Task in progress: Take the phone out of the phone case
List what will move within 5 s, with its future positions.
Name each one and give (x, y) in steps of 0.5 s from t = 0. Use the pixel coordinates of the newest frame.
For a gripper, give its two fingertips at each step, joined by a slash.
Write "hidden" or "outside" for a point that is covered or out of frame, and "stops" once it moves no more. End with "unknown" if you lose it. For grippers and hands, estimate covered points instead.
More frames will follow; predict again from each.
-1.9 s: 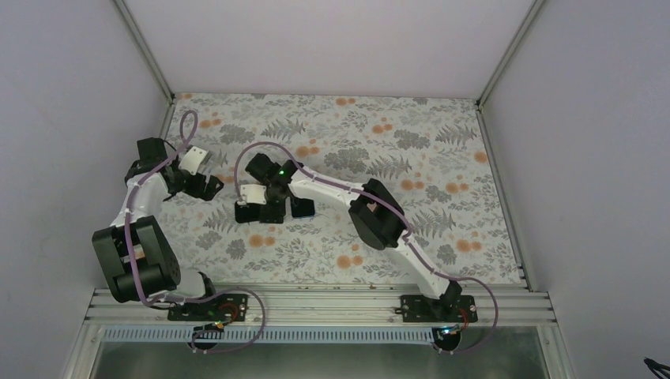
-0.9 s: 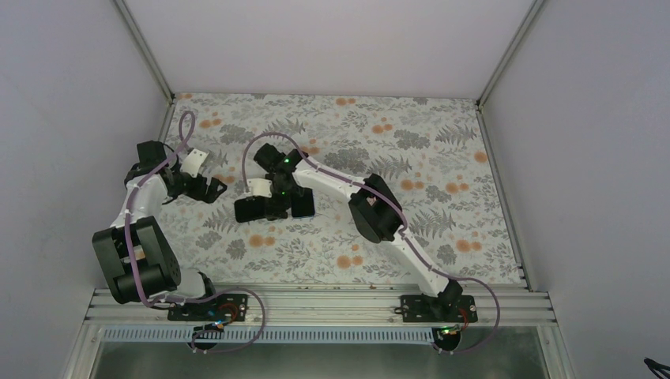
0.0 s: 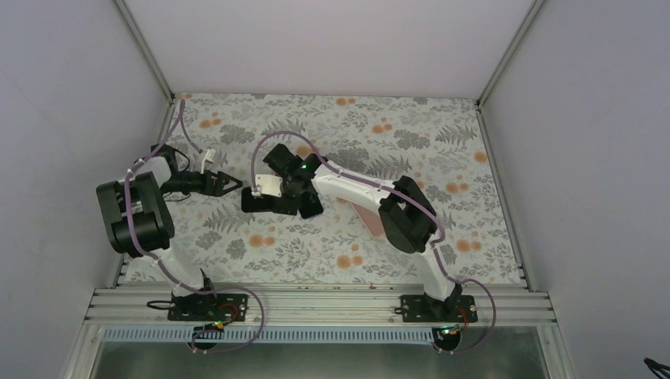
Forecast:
black smartphone: (277, 200) (273, 192) (271, 187) (271, 182) (275, 163) (302, 159) (308, 166) (309, 167) (310, 169) (313, 168) (319, 173)
black phone case: (277, 200) (273, 192) (271, 187) (271, 182) (275, 163) (302, 159) (308, 166) (309, 167) (310, 169) (313, 168) (319, 173)
robot's left gripper: (228, 181)/(241, 184) (245, 182)/(251, 183) (252, 179)/(254, 180) (256, 176)/(256, 176) (278, 153)/(279, 155) (299, 156)/(299, 160) (303, 162)/(303, 166) (304, 161)/(304, 165) (308, 166)/(307, 170) (311, 165)/(310, 169) (320, 165)/(319, 169)
robot's right gripper: (279, 210)/(281, 185) (276, 200)/(279, 174) (273, 196)/(277, 169) (276, 195)/(280, 165) (323, 156)/(331, 125) (340, 171)/(340, 155) (344, 172)/(342, 158) (344, 181)/(342, 167) (343, 180)/(341, 166) (346, 176)/(345, 163) (355, 174)/(353, 161)

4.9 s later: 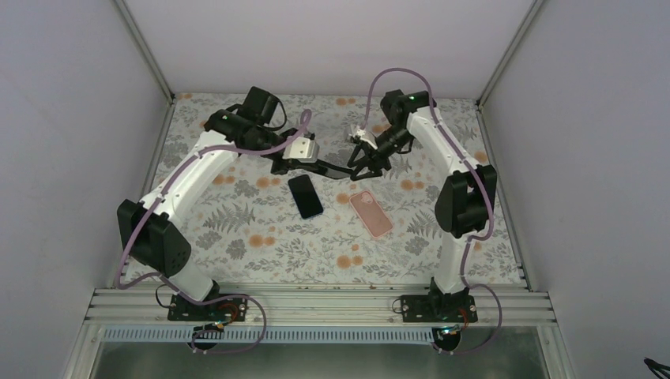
black smartphone: (318, 168) (327, 207) (328, 199) (328, 191) (329, 190) (329, 191) (329, 192) (329, 191) stops
black phone case: (318, 168) (327, 207) (328, 199) (328, 191) (329, 190) (329, 191) (329, 192) (329, 191) stops
robot's left gripper: (318, 167)/(317, 171) (326, 208)/(324, 212) (323, 195)/(322, 198) (324, 184)/(323, 188) stops
robot's right gripper: (353, 177)/(351, 164) (369, 140)/(371, 126) (365, 195)/(364, 173) (358, 208)/(358, 190) (356, 205)/(357, 188) (358, 202)/(359, 184) (359, 203)/(360, 185) (360, 209)/(360, 192) (358, 204)/(359, 191) (358, 198)/(359, 186) (350, 196)/(354, 181)

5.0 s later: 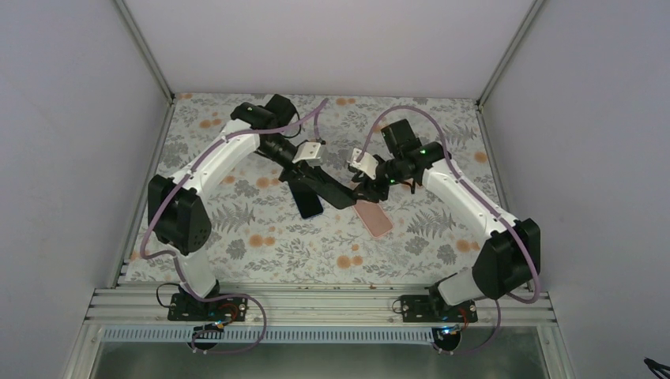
black smartphone: (327, 186) (324, 184) (327, 167) (345, 131) (352, 106) (350, 104) (351, 99) (355, 90) (357, 83) (365, 75) (365, 76)
black phone case: (327, 186) (324, 184) (327, 167) (345, 131) (352, 106) (350, 104) (351, 99) (355, 90) (357, 83) (365, 75) (365, 76)
robot's left gripper: (326, 183)/(325, 186) (326, 180)/(324, 183) (325, 156)/(321, 172) (327, 129)/(333, 165) (345, 115)/(363, 142) (342, 111)/(362, 135) (343, 105)/(361, 126) (337, 97)/(354, 115) (333, 88)/(349, 105) (338, 79)/(353, 92) (348, 85)/(352, 89)
robot's right gripper: (350, 195)/(353, 180) (336, 192)/(339, 178) (326, 176)/(327, 174) (360, 143)/(361, 142) (357, 117)/(359, 117) (355, 116)/(357, 116) (355, 112)/(356, 112) (356, 105)/(358, 105) (353, 101)/(354, 101) (357, 95)/(359, 95) (356, 94)/(358, 95)

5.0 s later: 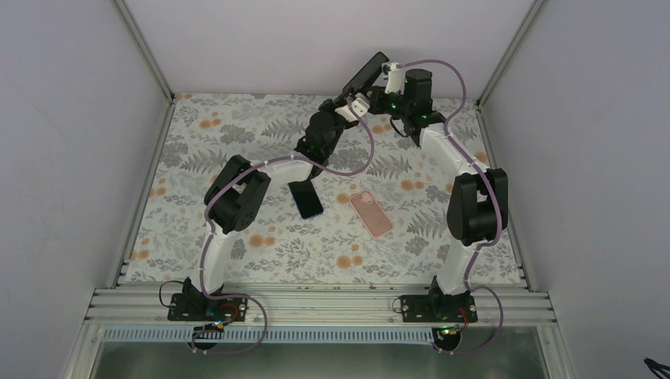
black smartphone: (365, 76) (364, 85) (355, 108) (349, 121) (315, 100) (264, 135) (247, 175) (258, 200) (270, 209) (276, 215) (277, 217)
black phone case: (365, 76) (364, 85) (355, 108) (351, 121) (373, 122) (384, 144) (403, 199) (406, 216) (409, 222) stops
robot's left gripper: (349, 86)/(352, 89) (352, 93)/(354, 95) (341, 121)/(342, 123) (340, 126)/(341, 128) (295, 73)/(297, 75) (250, 143)/(251, 145) (244, 188)/(245, 190) (256, 204)/(257, 212) (282, 205)/(287, 237) (289, 176)/(297, 211) (227, 92)/(253, 114)
robot's right gripper: (356, 94)/(358, 95) (361, 100)/(362, 100) (354, 128)/(355, 128) (355, 136)/(355, 135) (390, 138)/(391, 137) (390, 165)/(391, 165) (411, 218)/(412, 218) (417, 229)/(419, 228) (425, 215)/(446, 209) (444, 173)/(470, 161) (436, 131)/(471, 117)

